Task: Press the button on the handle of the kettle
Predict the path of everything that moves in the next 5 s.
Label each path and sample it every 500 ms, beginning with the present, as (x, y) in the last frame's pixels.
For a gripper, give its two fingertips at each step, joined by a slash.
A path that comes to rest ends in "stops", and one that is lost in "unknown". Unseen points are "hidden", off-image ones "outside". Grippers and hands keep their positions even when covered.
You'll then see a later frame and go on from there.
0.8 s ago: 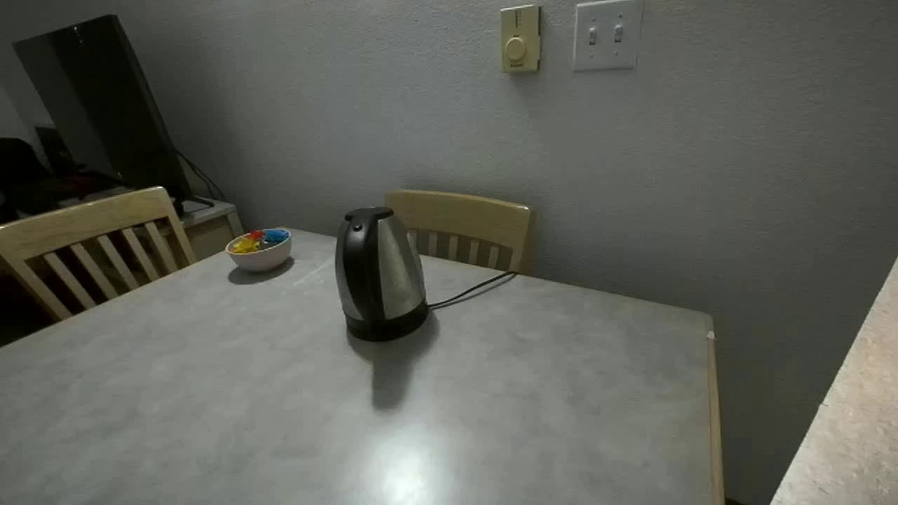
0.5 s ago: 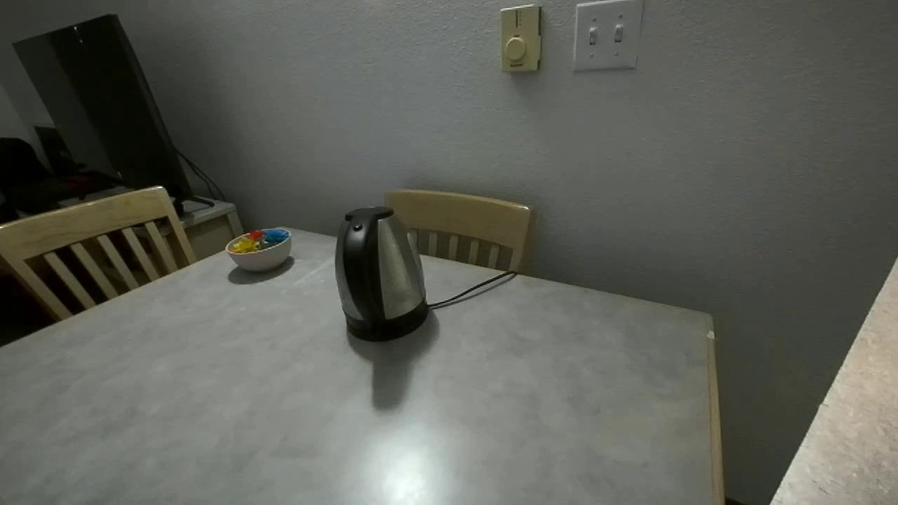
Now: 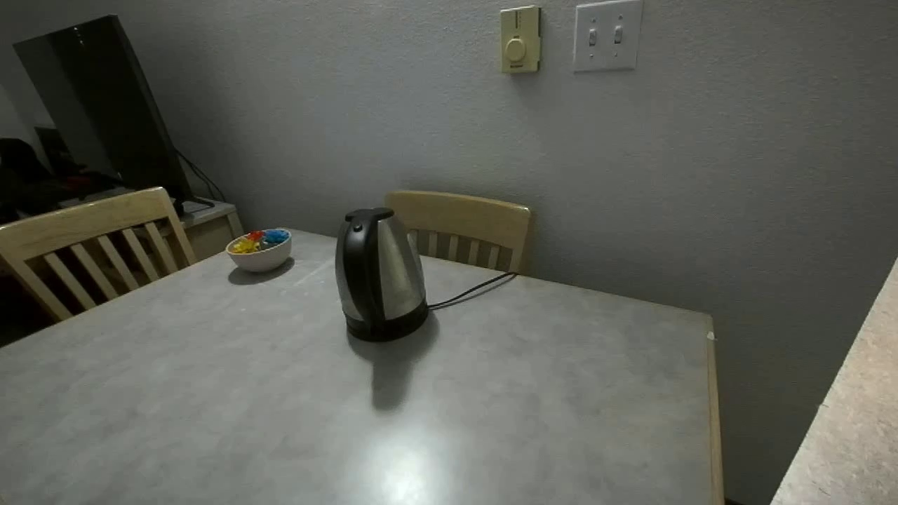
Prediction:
gripper: (16, 188)/outside (132, 140)/(78, 147) (141, 132)/(87, 141) (173, 128)/(122, 140) (236, 147)/(209, 152) (264, 145)/(263, 145) (292, 158)/(292, 158) (316, 189)/(316, 188) (326, 190)/(326, 190) (327, 197)/(327, 197) (348, 201)/(347, 201)

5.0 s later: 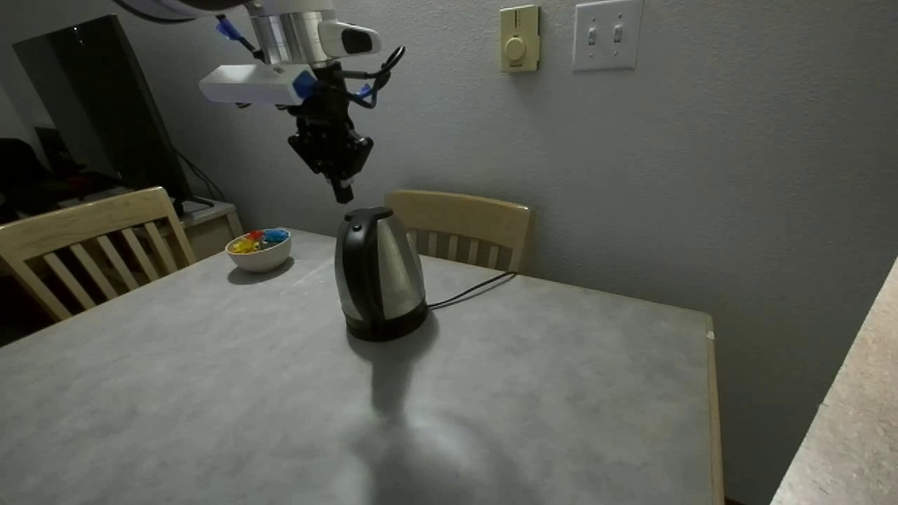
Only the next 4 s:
gripper: (348, 201)/(347, 201) (355, 209)/(354, 209) (353, 228)/(353, 228) (352, 210)/(351, 210) (333, 163)/(333, 163) (327, 151)/(326, 152) (326, 150)/(326, 150) (332, 150)/(307, 153) (303, 151)/(263, 146)

